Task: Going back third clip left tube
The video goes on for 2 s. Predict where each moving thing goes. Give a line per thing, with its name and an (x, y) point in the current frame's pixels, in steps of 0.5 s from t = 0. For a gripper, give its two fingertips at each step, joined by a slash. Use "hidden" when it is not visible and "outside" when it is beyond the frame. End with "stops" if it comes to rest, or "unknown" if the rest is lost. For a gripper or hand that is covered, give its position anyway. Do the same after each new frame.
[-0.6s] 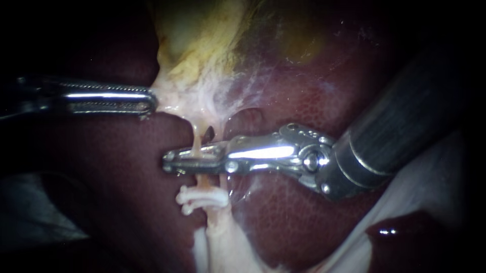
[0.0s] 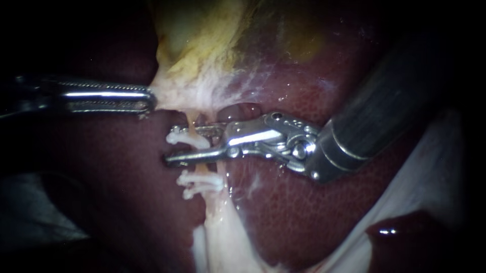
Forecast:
right gripper: (172, 129)/(165, 160) (185, 125)/(180, 158) (222, 131)/(226, 176) (267, 132)/(267, 182) (286, 128)/(285, 178)

